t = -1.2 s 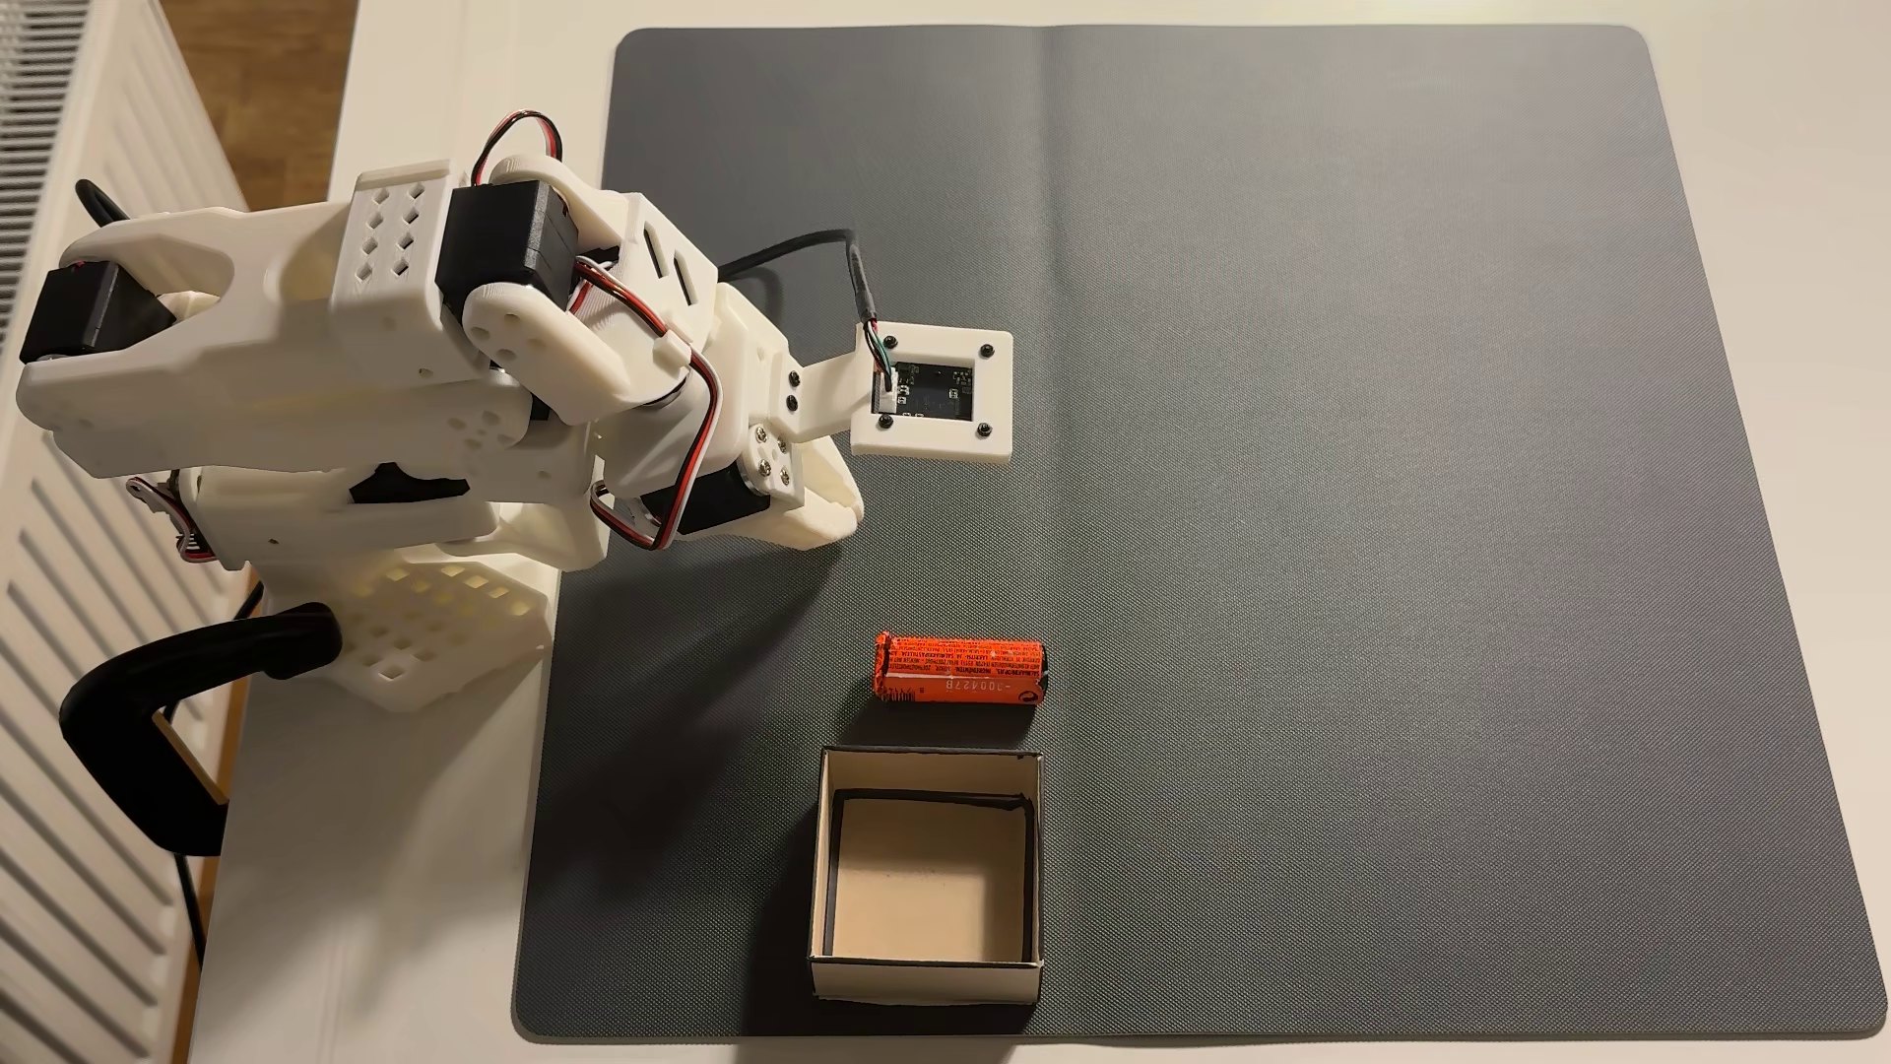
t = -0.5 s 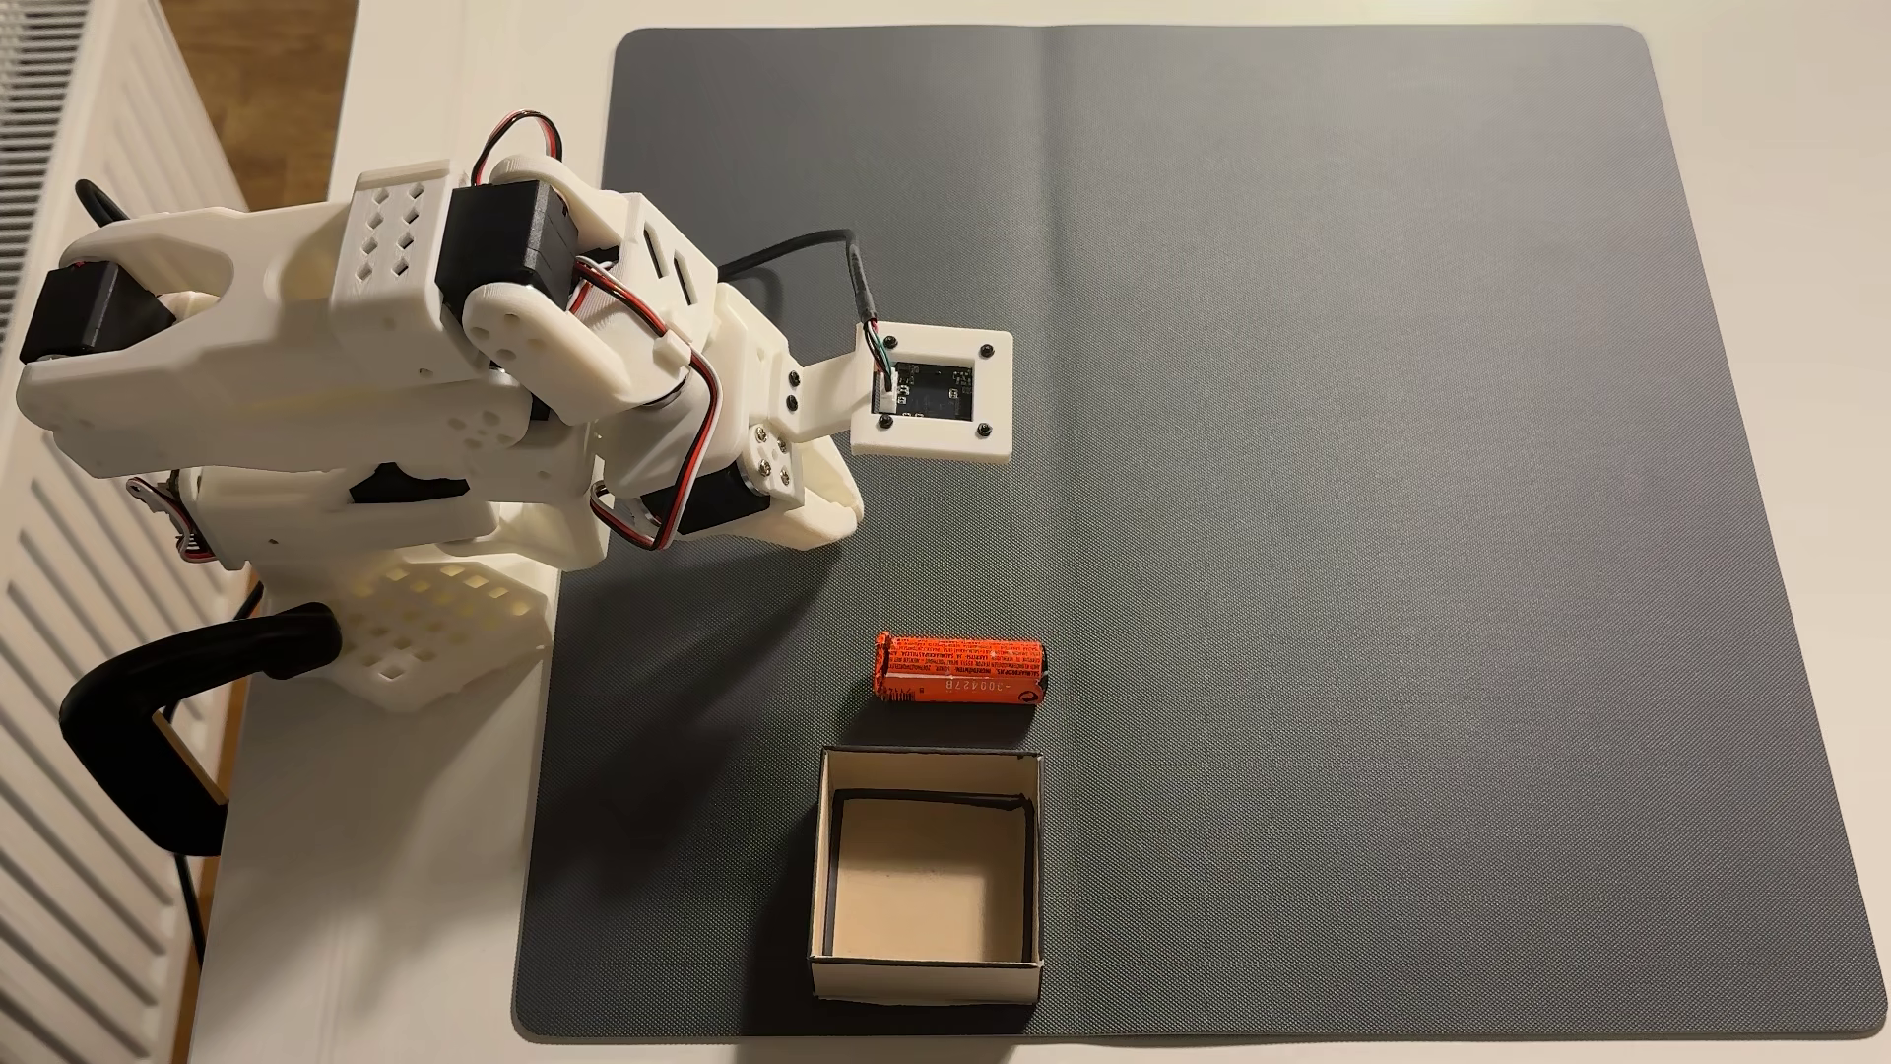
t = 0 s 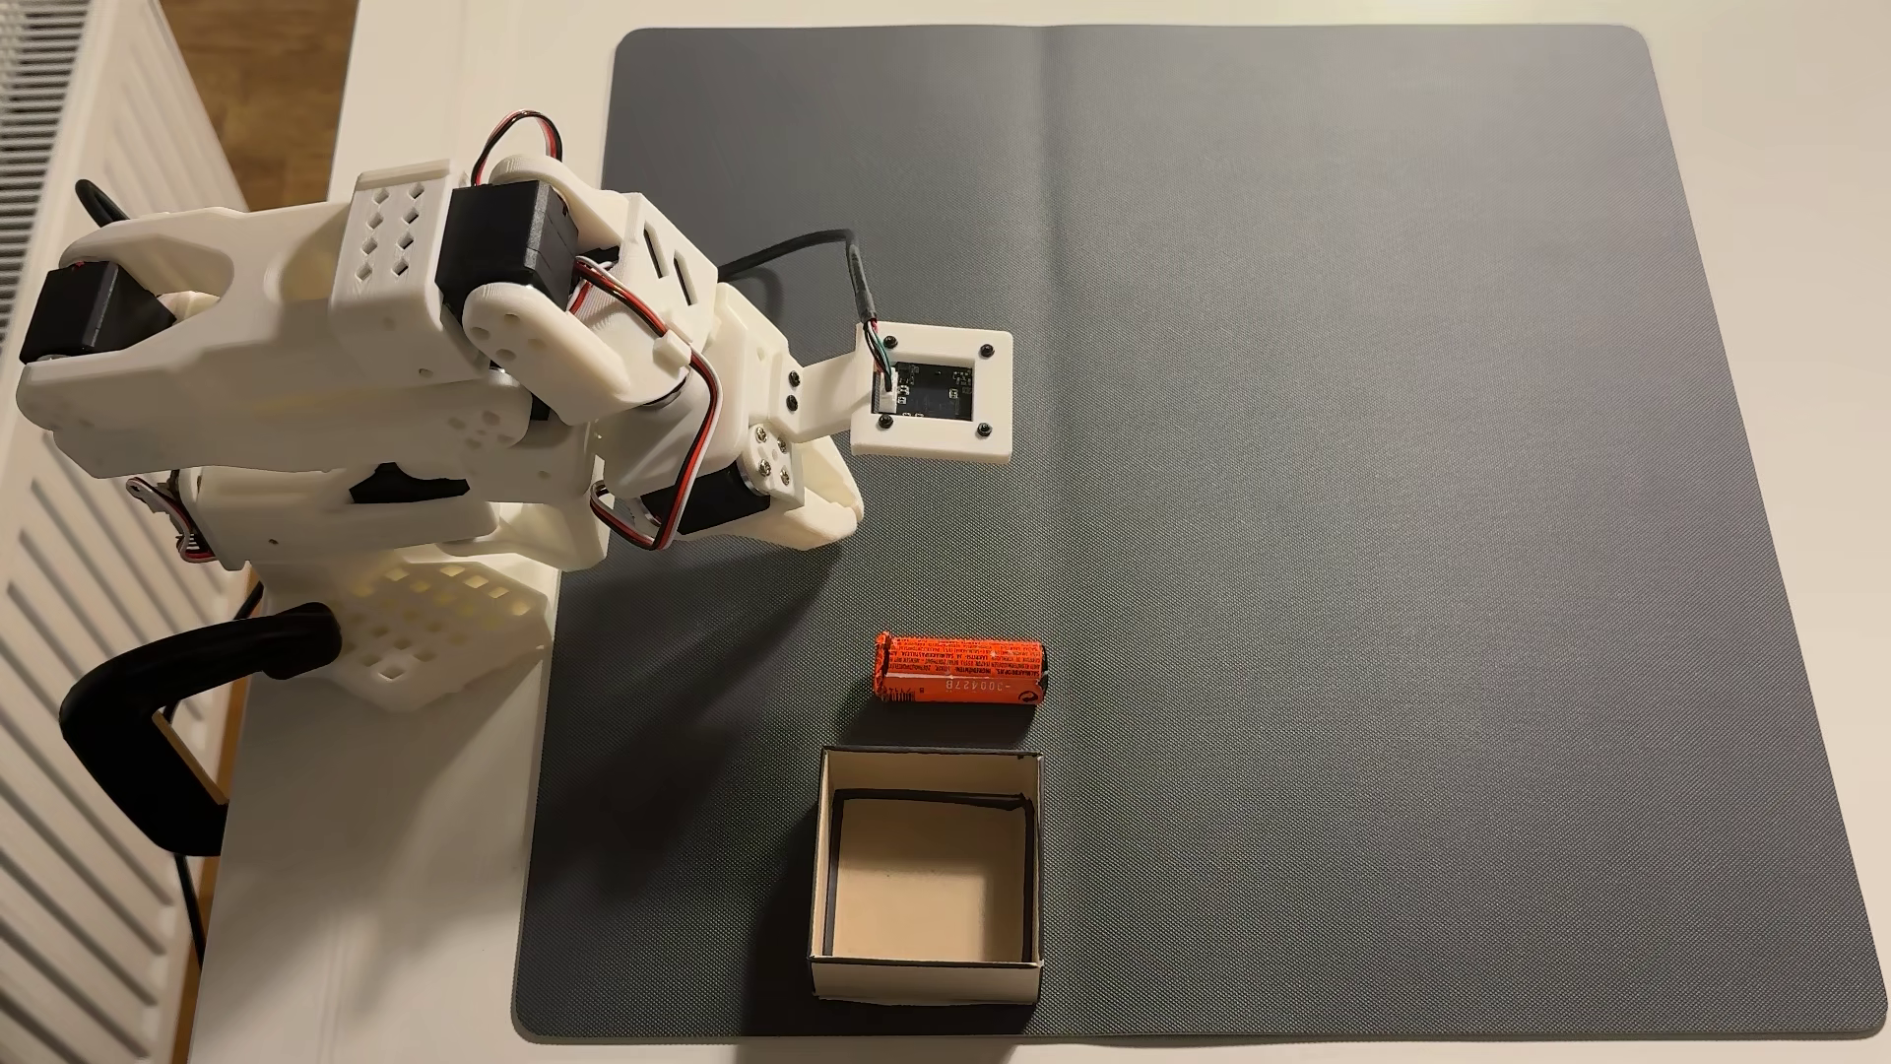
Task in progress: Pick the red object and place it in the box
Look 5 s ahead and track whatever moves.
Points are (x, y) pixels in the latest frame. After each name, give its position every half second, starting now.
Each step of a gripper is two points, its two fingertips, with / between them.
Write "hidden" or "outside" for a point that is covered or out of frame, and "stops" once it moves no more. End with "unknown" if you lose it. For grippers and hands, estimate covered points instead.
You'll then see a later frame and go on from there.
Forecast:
red cylindrical battery: (960, 668) (960, 668) (960, 668) (960, 668) (960, 668) (960, 668) (960, 668) (960, 663) (980, 640) (979, 673) (956, 752)
gripper: (896, 545)/(895, 545) (972, 498)/(972, 498) (944, 570)/(944, 570) (973, 636)/(967, 637) (981, 634)/(940, 641) (1040, 642)/(992, 645) (1044, 670)/(996, 673) (1034, 684)/(987, 687) (1036, 675)/(1008, 678) (1099, 581)/(1069, 587) (1007, 790)/(977, 792)

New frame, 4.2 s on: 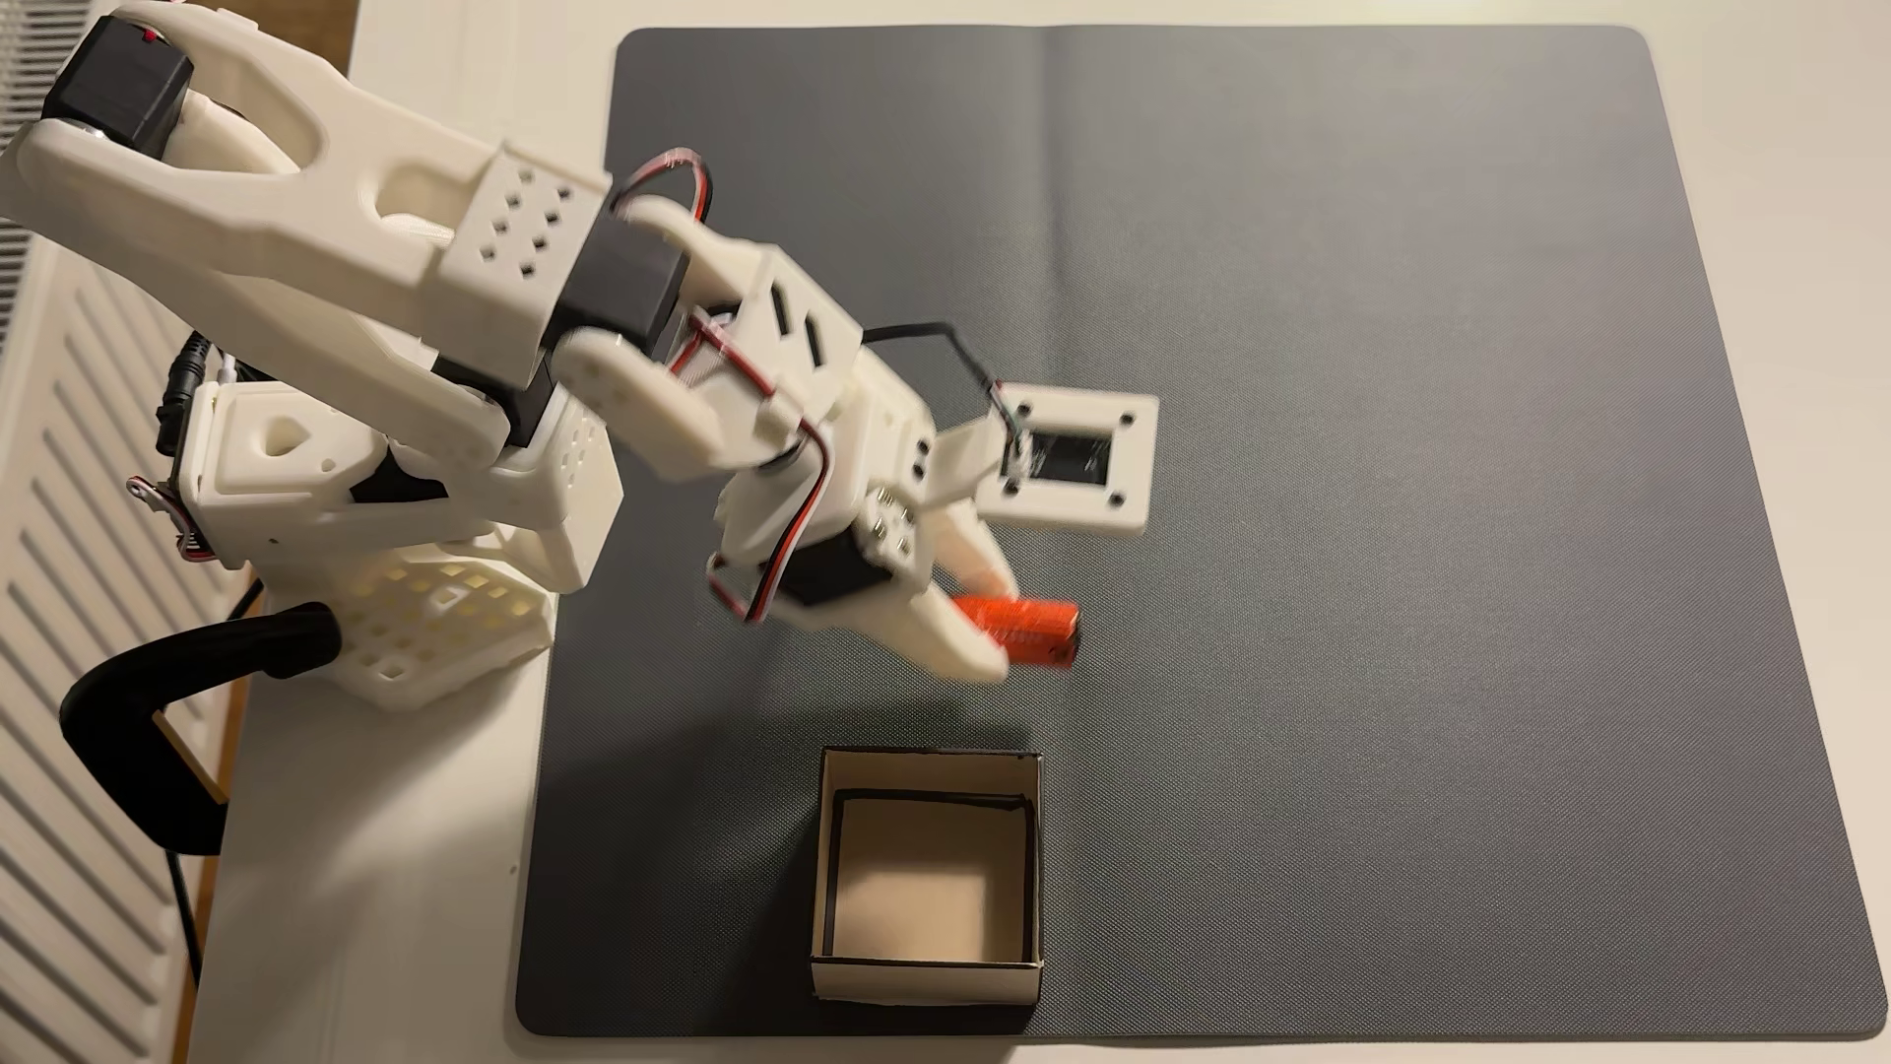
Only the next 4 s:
red cylindrical battery: (993, 627) (970, 705) (946, 783) (929, 844) stops
gripper: (1059, 651)/(1031, 654) (1058, 684)/(1027, 691) (1006, 809)/(976, 811) (1004, 806)/(960, 809) (1066, 617)/(1065, 617) (1004, 450)/(1004, 450) (950, 557)/(950, 557) (888, 571)/(888, 571) (888, 569)/(888, 569)

